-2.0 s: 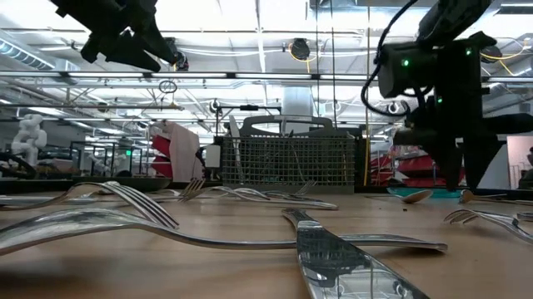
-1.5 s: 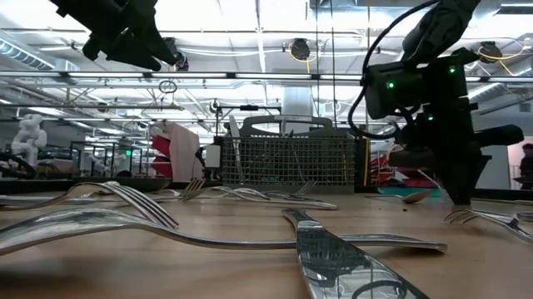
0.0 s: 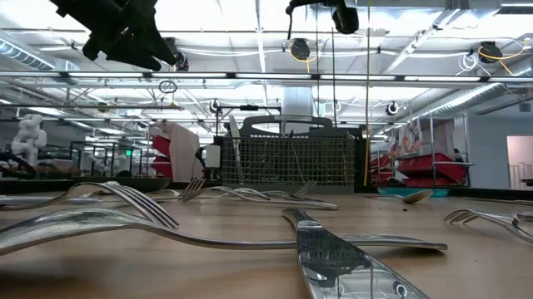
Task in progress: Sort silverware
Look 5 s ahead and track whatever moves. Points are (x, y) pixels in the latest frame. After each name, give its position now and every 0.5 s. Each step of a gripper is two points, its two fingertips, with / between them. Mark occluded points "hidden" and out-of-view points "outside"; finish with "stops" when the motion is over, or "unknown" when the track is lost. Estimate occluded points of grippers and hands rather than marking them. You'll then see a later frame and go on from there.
silver fork: (291, 17) (295, 31) (306, 60) (306, 77) (307, 75) (316, 79) (310, 88) (298, 102) (302, 120) (312, 137) (323, 155)
robot's left gripper: (163, 69)/(177, 62) (173, 59)/(187, 47) (197, 16)/(210, 1) (198, 22)/(211, 8) (198, 23)/(212, 9) (198, 23)/(211, 9) (197, 23)/(211, 9) (197, 25)/(211, 12) (196, 28)/(210, 15) stops
robot's right gripper: (290, 2)/(290, 2) (284, 14)/(284, 14) (307, 32)/(307, 32) (297, 44)/(297, 44) (302, 36)/(302, 36) (309, 43)/(309, 43) (302, 53)/(302, 53) (286, 68)/(286, 68) (294, 88)/(294, 88) (299, 100)/(299, 100) (302, 95)/(298, 101)

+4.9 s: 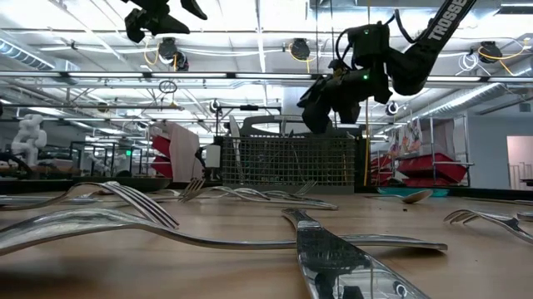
robot's left gripper: (193, 30)/(207, 16) (195, 29)/(209, 16) (214, 18)/(225, 1) (226, 32)/(233, 11) (228, 28)/(234, 5) (230, 24)/outside (230, 22)/outside (230, 22)/outside (228, 30)/(232, 5) (226, 39)/(233, 20) (251, 50)/(255, 29)
robot's right gripper: (301, 99)/(298, 103) outside/(298, 11) (364, 57)/(366, 61) (471, 94)/(480, 105) outside outside outside outside outside outside outside

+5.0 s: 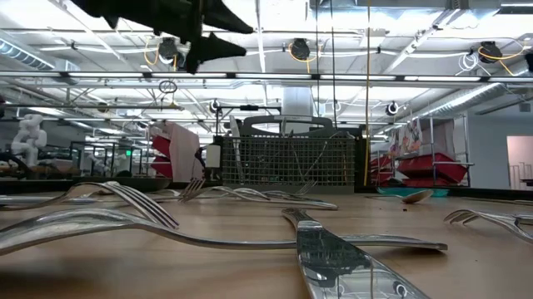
silver table knife: (526, 219) (526, 219) (526, 219) (526, 219) (526, 218) (522, 214) (519, 209) (516, 205) (511, 199) (500, 187) (475, 177)
robot's left gripper: (251, 50)/(255, 29) (302, 34)/(298, 4) (309, 26)/outside (312, 22)/outside (313, 25)/outside (309, 45)/(312, 14) (302, 50)/(296, 32) (323, 38)/(316, 26) (378, 69)/(366, 63) (422, 67)/(404, 59) (442, 127)/(428, 127)

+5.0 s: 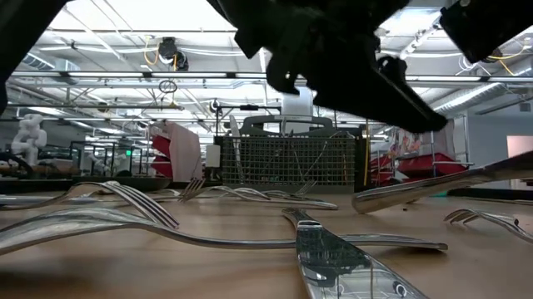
silver table knife: (475, 177) (446, 170) (446, 169) (440, 160) (433, 158) (432, 158) (432, 158) (411, 153) stops
robot's left gripper: (442, 127)/(428, 127) (459, 131)/(450, 134) (464, 155)/(458, 159) (463, 151)/(463, 151) (441, 166)/(440, 167) (437, 173)/(428, 171) (432, 180)/(423, 179) (375, 212)/(379, 209) (373, 192)/(368, 186) (356, 152)/(342, 138) (400, 132)/(387, 122)
robot's right gripper: outside outside outside outside outside outside outside (496, 116)/(496, 116) (501, 120)/(501, 120) (506, 122)/(506, 122) (507, 123)/(507, 123)

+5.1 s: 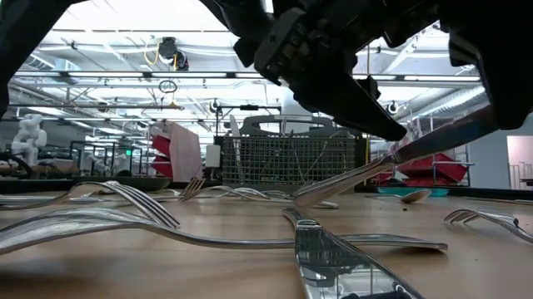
silver table knife: (408, 152) (416, 155) (402, 148) (397, 149) (391, 151) (382, 150) (374, 151) (366, 152) (367, 151) (367, 153) (353, 115)
robot's left gripper: (399, 135)/(386, 125) (397, 154)/(385, 146) (353, 188)/(343, 185) (347, 182)/(335, 174) (329, 162)/(314, 153) (355, 150)/(342, 143) (348, 186)/(334, 183) (362, 176)/(350, 173) (362, 169)/(360, 168) (363, 169)/(362, 169) (356, 167)/(356, 167)
robot's right gripper: (508, 123)/(508, 123) (514, 125)/(514, 125) (494, 120)/(494, 120) (486, 124)/(486, 124) (478, 127)/(478, 127) (447, 131)/(447, 131) (442, 127)/(442, 127) (431, 128)/(431, 128) (427, 128)/(427, 128) (422, 128)/(424, 129) (527, 66)/outside

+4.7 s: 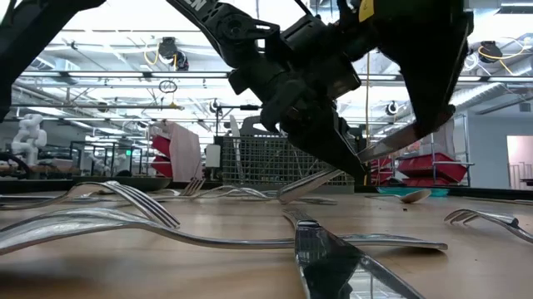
silver table knife: (366, 154) (344, 88) (315, 42) (263, 73) (255, 91) (247, 110) (240, 126) (239, 135) (237, 143) (236, 149) (236, 149)
robot's left gripper: (362, 172)/(361, 172) (364, 121)/(364, 120) (318, 25)/(319, 25) (268, 69)/(269, 68) (243, 90)/(244, 90) (244, 104)/(245, 103) (241, 120)/(248, 117) (244, 87)/(252, 80) (213, 8)/outside (185, 4)/outside (185, 7)/outside
robot's right gripper: (432, 123)/(440, 126) outside (502, 73)/outside (469, 85)/(531, 88) (467, 86)/(530, 88) (466, 86)/(529, 89) (466, 86)/(527, 89) (436, 83)/(492, 88) (304, 115)/(340, 116) (275, 164)/(307, 165) (290, 167)/(322, 167)

